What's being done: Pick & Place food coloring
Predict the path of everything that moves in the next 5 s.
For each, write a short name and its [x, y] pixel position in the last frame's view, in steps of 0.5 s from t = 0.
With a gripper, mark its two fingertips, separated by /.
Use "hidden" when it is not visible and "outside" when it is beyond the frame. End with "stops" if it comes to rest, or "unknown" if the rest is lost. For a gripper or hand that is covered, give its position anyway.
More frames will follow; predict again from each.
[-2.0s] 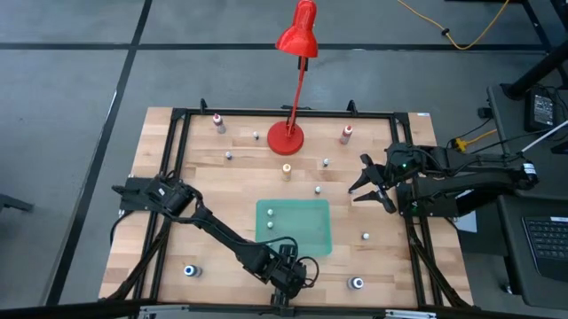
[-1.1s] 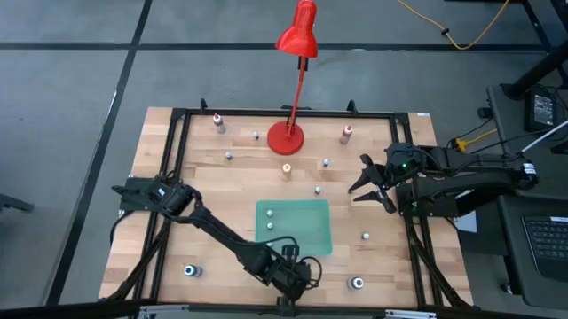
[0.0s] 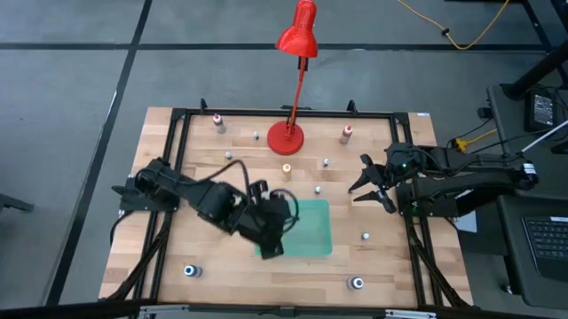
robot's left gripper: [284, 216]/[285, 220] [296, 199]/[297, 203] [294, 207]/[295, 210] [293, 211]/[294, 214] [286, 211]/[287, 214] [284, 210]/[286, 215] [284, 205]/[288, 212] [265, 178]/[271, 185] [224, 145]/[231, 151] [218, 144]/[224, 151] [216, 143]/[225, 153]
robot's right gripper: [353, 200]/[349, 191] [353, 200]/[349, 191] [353, 200]/[349, 191] [354, 200]/[349, 191] [354, 200]/[349, 191] [353, 200]/[349, 190] [354, 200]/[349, 191] [352, 196]/[348, 186] [344, 185]/[342, 175] [341, 170]/[341, 159] [341, 164]/[342, 154]

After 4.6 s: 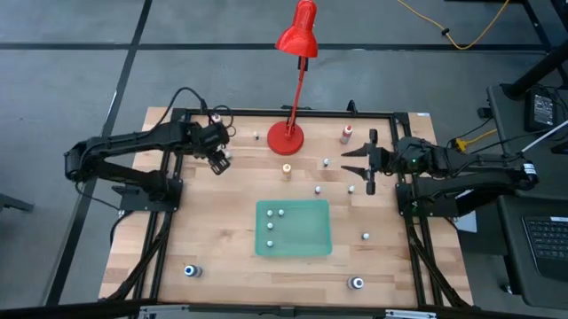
small blue food coloring bottle: [229, 156] hidden hidden hidden hidden hidden hidden [240, 160] [262, 176] hidden hidden
robot's left gripper: [216, 146]/[222, 155] [219, 142]/[228, 152] [225, 149]/[233, 158] [227, 150]/[234, 159] [228, 153]/[232, 157] [230, 156]/[232, 158] [243, 148]/[245, 150] [238, 155]/[239, 158] [263, 172]/[263, 175] [281, 193]/[282, 197] [289, 227]/[289, 230]

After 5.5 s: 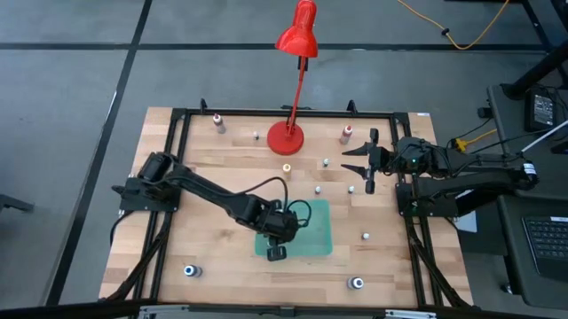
robot's left gripper: [286, 234]/[287, 238] [285, 230]/[285, 234] [281, 226]/[281, 230] [280, 226]/[281, 233] [278, 206]/[278, 216] [282, 163]/[283, 175] [295, 160]/[293, 171] [268, 137]/[267, 145] [256, 121]/[258, 128] [254, 124]/[258, 135] [254, 129]/[258, 139]

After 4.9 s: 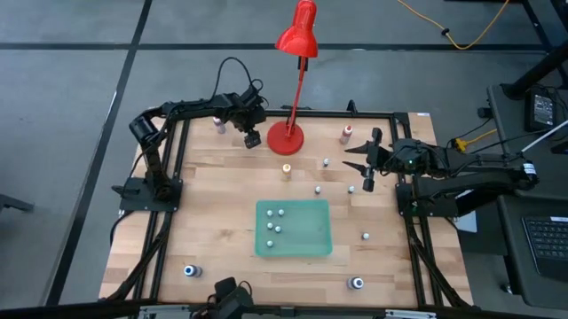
small white-capped food coloring bottle: hidden hidden hidden hidden hidden [264, 152] [266, 190] [277, 219] hidden hidden hidden
robot's left gripper: [254, 128]/[258, 138] [256, 128]/[259, 138] [256, 130]/[258, 136] [256, 133]/[257, 135] [260, 129]/[260, 131] [262, 149]/[263, 152] [262, 185]/[262, 188] [275, 216]/[275, 219] [285, 231]/[285, 234] [285, 234]/[286, 237] [281, 239]/[281, 242]

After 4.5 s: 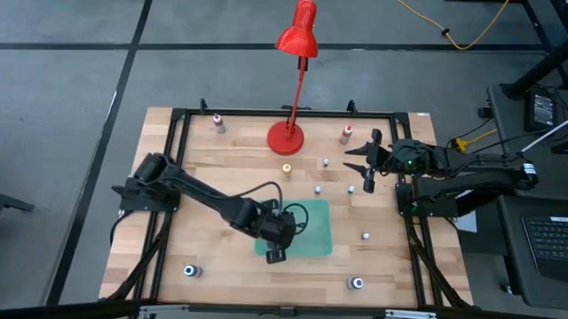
robot's left gripper: [285, 234]/[286, 237] [281, 239]/[281, 242] [278, 240]/[279, 246] [280, 237]/[280, 246] [293, 200]/[293, 209] [295, 175]/[295, 183] [299, 151]/[300, 159] [293, 139]/[293, 147] [250, 122]/[251, 128] [249, 152]/[249, 153] [227, 159]/[227, 159]
robot's right gripper: [343, 163]/[345, 153] [344, 165]/[346, 155] [344, 165]/[346, 155] [344, 165]/[346, 155] [344, 165]/[346, 155] [344, 165]/[346, 155] [341, 169]/[342, 159] [336, 164]/[339, 150] [329, 158]/[331, 144] stops

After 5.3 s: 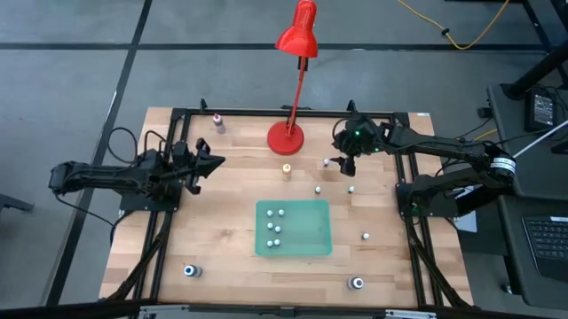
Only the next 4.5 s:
small teal food coloring bottle: [326, 163] [326, 163] [326, 163] [326, 163] [326, 163] [327, 163] [319, 173] [308, 191] hidden hidden
robot's right gripper: [330, 159]/[332, 145] [331, 160]/[333, 145] [330, 166]/[332, 152] [325, 168]/[326, 155] [324, 166]/[325, 158] [325, 167]/[325, 164] [319, 172]/[318, 168] [307, 201]/[305, 196] [297, 215]/[295, 211] [290, 223]/[288, 219]

